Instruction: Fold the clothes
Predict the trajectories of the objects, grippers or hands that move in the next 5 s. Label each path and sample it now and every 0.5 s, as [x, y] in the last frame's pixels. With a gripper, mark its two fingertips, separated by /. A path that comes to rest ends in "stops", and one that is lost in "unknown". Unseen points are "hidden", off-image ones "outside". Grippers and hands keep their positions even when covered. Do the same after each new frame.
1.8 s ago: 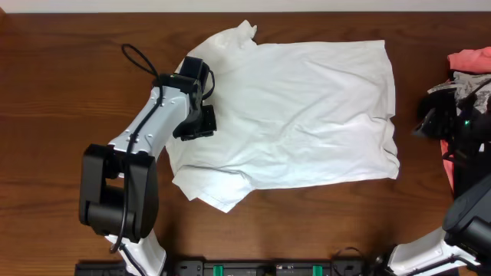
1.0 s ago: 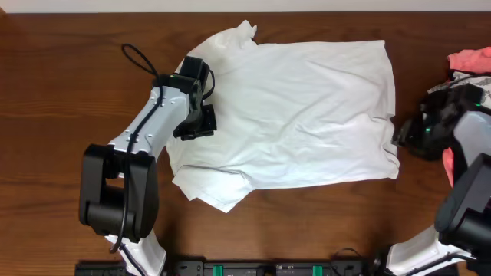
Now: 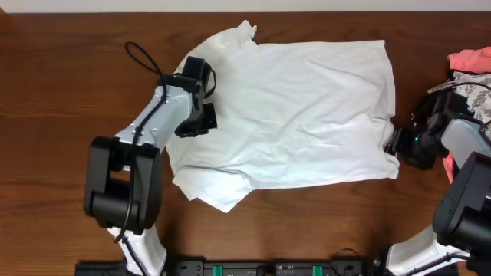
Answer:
robot's right gripper: [386, 150]/[404, 160] [386, 151]/[404, 161] [393, 157]/[399, 161] [407, 159]/[407, 159] [419, 167]/[423, 170] [413, 149]/[430, 159] [379, 130]/[379, 130] [387, 146]/[387, 146] [428, 170]/[428, 170] [418, 164]/[428, 172] [410, 168]/[420, 178]

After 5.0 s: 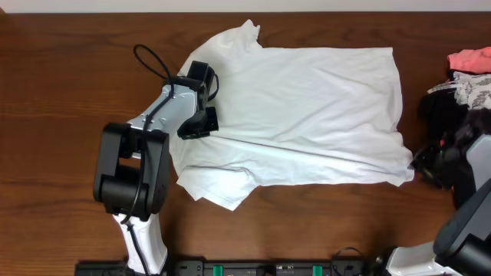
robot's left gripper: [202, 135]/[203, 135] [202, 135]/[203, 135] [202, 135]/[203, 135] [202, 135]/[203, 135] [203, 130]/[204, 130] [191, 118]/[205, 116] [177, 138]/[209, 131] [180, 154]/[212, 145] [178, 169]/[209, 161] [176, 183]/[208, 174] [180, 181]/[205, 174]
robot's right gripper: [410, 168]/[420, 178] [406, 175]/[413, 183] [418, 184]/[418, 184] [429, 182]/[434, 186] [416, 130]/[433, 142] [349, 123]/[379, 126] [342, 142]/[375, 143] [340, 150]/[373, 152] stops

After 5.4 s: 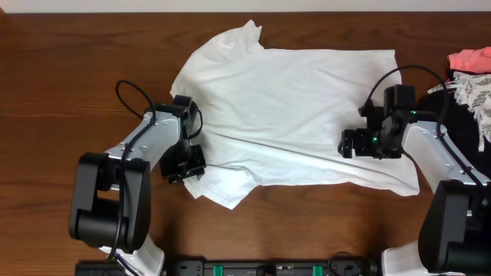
robot's left gripper: [184, 183]/[198, 179] [185, 180]/[195, 177] [173, 174]/[192, 170] [173, 173]/[192, 170] [174, 177]/[194, 174] [184, 178]/[188, 177] [185, 179]/[186, 179] [191, 171]/[192, 171] [183, 170]/[196, 168] [181, 171]/[195, 169] [180, 173]/[194, 172]
robot's right gripper: [340, 150]/[373, 151] [340, 150]/[373, 151] [340, 150]/[373, 151] [340, 150]/[373, 151] [340, 150]/[373, 151] [340, 150]/[373, 151] [345, 143]/[380, 145] [386, 145]/[425, 161] [395, 145]/[432, 165] [391, 151]/[427, 171] [385, 161]/[419, 180]

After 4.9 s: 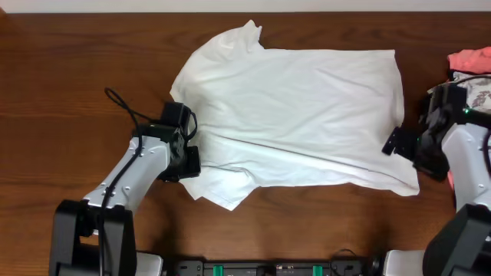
robot's right gripper: [388, 154]/[423, 173] [392, 174]/[420, 196] [394, 184]/[404, 193] [398, 188]/[399, 188] [398, 187]/[399, 188] stops

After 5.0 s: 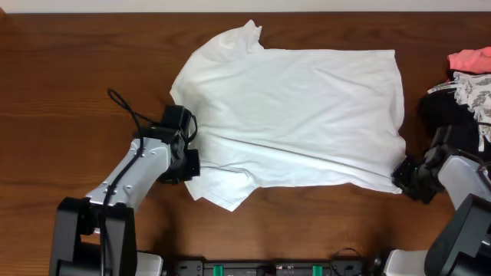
robot's left gripper: [186, 175]/[187, 175] [186, 175]/[188, 175] [185, 175]/[190, 174] [190, 171]/[195, 170] [189, 168]/[197, 167] [197, 170]/[203, 169] [194, 171]/[200, 170] [190, 172]/[202, 171] [192, 175]/[199, 175] [193, 174]/[194, 174] [192, 164]/[193, 164]
robot's right gripper: [396, 184]/[402, 189] [396, 183]/[402, 189] [396, 183]/[402, 189] [395, 183]/[402, 189] [395, 183]/[402, 189] [395, 183]/[402, 189] [395, 183]/[402, 189] [395, 183]/[402, 189] [399, 186]/[399, 186] [399, 186]/[399, 186] [407, 176]/[407, 176]

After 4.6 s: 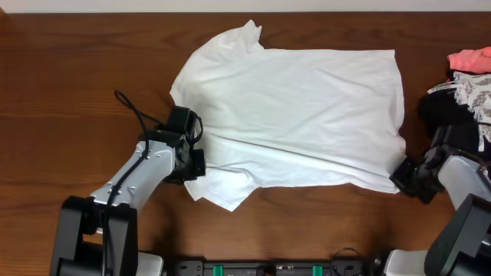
white t-shirt: [288, 117] [288, 116] [288, 115] [288, 109] [287, 104] [287, 100] stops
robot's left gripper: [193, 174]/[193, 174] [192, 161]/[193, 161] [187, 157]/[188, 156] [185, 140]/[185, 140] [176, 134]/[177, 134] [176, 123]/[177, 123] [176, 111]/[177, 111] [178, 108]/[179, 108] [180, 104]/[180, 104] [177, 101]/[180, 100] [170, 96]/[187, 92]
robot's right gripper: [399, 186]/[399, 186] [408, 174]/[408, 174] [406, 170]/[406, 170] [407, 159]/[407, 159] [409, 149]/[409, 149] [409, 136]/[409, 136] [408, 128]/[408, 128] [407, 127]/[407, 127] [402, 122]/[403, 123] [397, 114]/[406, 122] [391, 105]/[411, 117]

